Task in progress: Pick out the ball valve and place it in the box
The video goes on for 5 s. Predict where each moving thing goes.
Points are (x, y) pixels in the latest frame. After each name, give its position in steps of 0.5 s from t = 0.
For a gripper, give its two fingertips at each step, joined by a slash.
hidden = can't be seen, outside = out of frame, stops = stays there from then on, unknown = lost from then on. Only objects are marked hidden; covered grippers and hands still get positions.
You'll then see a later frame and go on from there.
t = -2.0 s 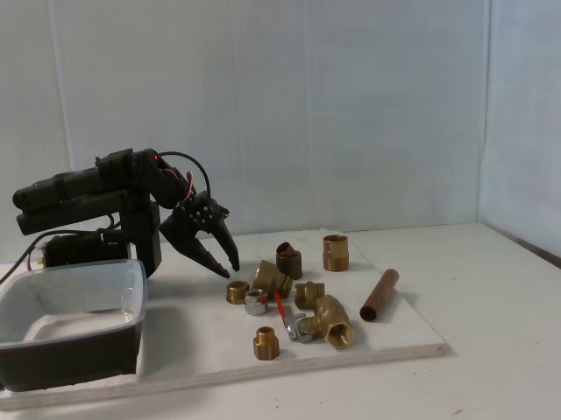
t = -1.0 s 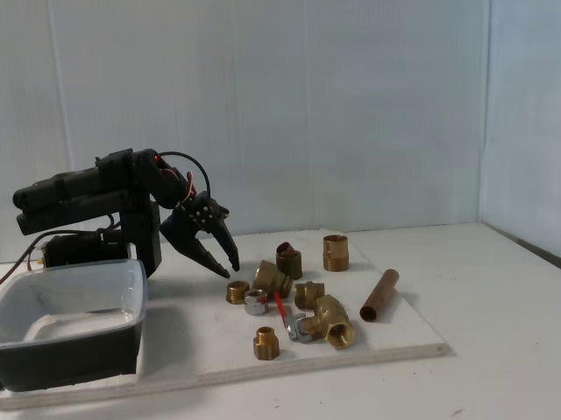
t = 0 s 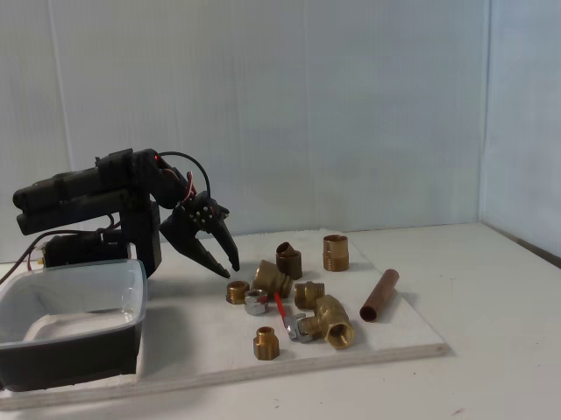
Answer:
gripper: (232, 276)/(235, 274) (232, 276)/(235, 274) (235, 274)/(238, 272) (248, 226)/(250, 223) (245, 157)/(246, 154) (273, 152)/(275, 149) (306, 180)/(309, 178) (341, 230)/(345, 229) (331, 250)/(335, 249) (319, 249)/(321, 248) (317, 254)/(317, 253)

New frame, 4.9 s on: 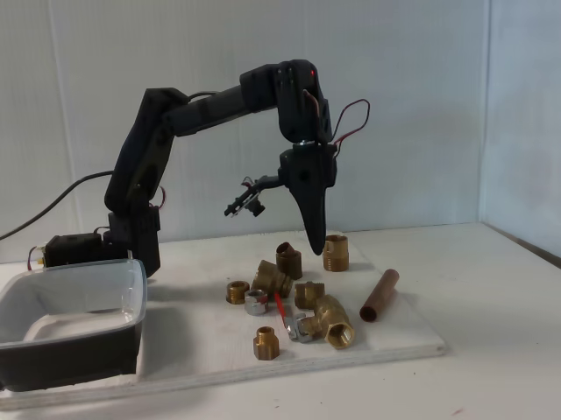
gripper: (317, 254)/(317, 252) (308, 264)/(304, 257) (299, 272)/(286, 257) (334, 305)/(321, 290) (341, 316)/(328, 301) (339, 322)/(327, 306) (333, 315)/(324, 299) (326, 306)/(319, 287) (343, 338)/(338, 315) (345, 337)/(339, 314) (342, 341)/(333, 317)

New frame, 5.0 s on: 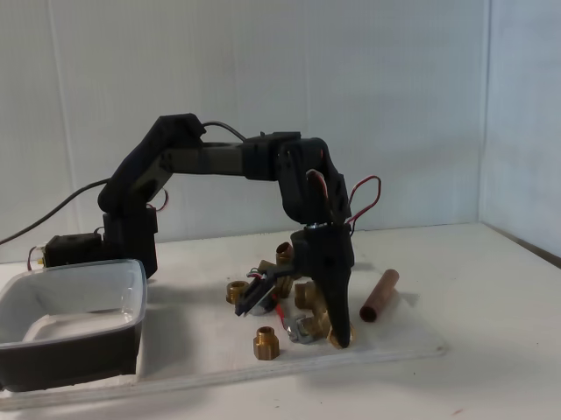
brass ball valve with red handle: (319, 322) (319, 322) (319, 322) (322, 321) (324, 321) (325, 320) (326, 320) (327, 314) (323, 280) (331, 270) (288, 214)
gripper: (342, 341)/(333, 317) (339, 344)/(328, 320) (340, 344)/(323, 319) (341, 344)/(321, 320) (347, 340)/(324, 317) (351, 359)/(333, 340) (350, 360)/(334, 341) (343, 339)/(333, 320) (345, 301)/(341, 286) (345, 292)/(350, 277) (299, 237)/(306, 226)

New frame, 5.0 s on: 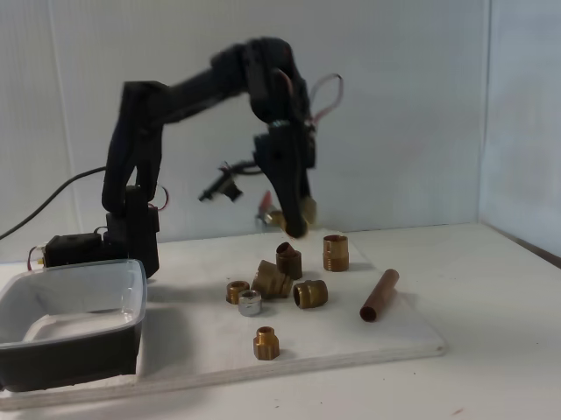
brass ball valve with red handle: (288, 214) (220, 193) (179, 203) (153, 225) (127, 231) (101, 237) (93, 268) (75, 283) (73, 293) (76, 311) (77, 316)
gripper: (299, 237)/(306, 226) (236, 211)/(240, 205) (200, 220)/(203, 216) (174, 241)/(176, 237) (128, 249)/(137, 243) (98, 253)/(115, 243) (96, 290)/(113, 272) (78, 316)/(101, 298) (66, 326)/(92, 304) (69, 343)/(95, 320) (68, 355)/(94, 333)

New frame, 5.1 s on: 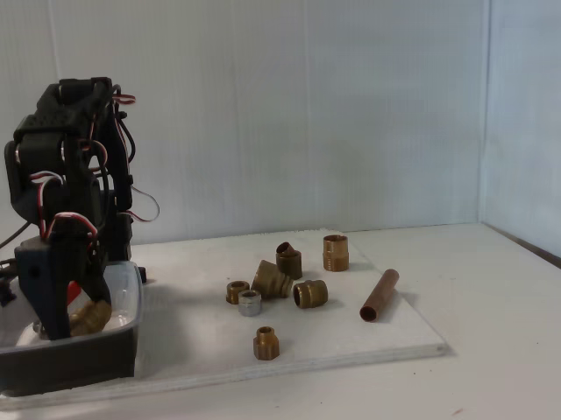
brass ball valve with red handle: (77, 316) (88, 328) stops
gripper: (68, 355)/(94, 333) (71, 351)/(102, 325) (76, 312)/(105, 290) (105, 237)/(126, 228) (215, 209)/(237, 199) (250, 189)/(272, 177) (246, 193)/(275, 184) (267, 199)/(306, 186) (263, 214)/(299, 190) (252, 214)/(281, 181) (249, 237)/(276, 203)

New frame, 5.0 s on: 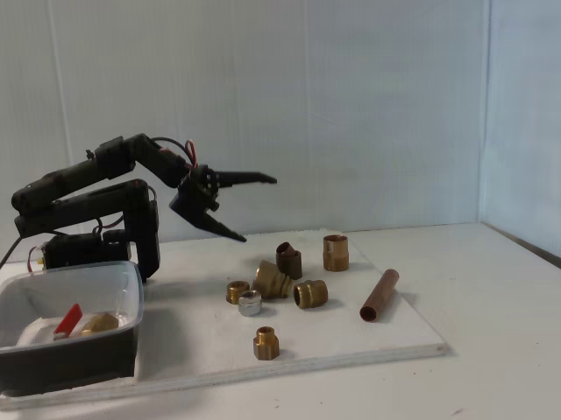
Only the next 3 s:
gripper: (249, 237)/(276, 203) (243, 261)/(274, 230) (249, 258)/(256, 251) (249, 257)/(249, 257) stops

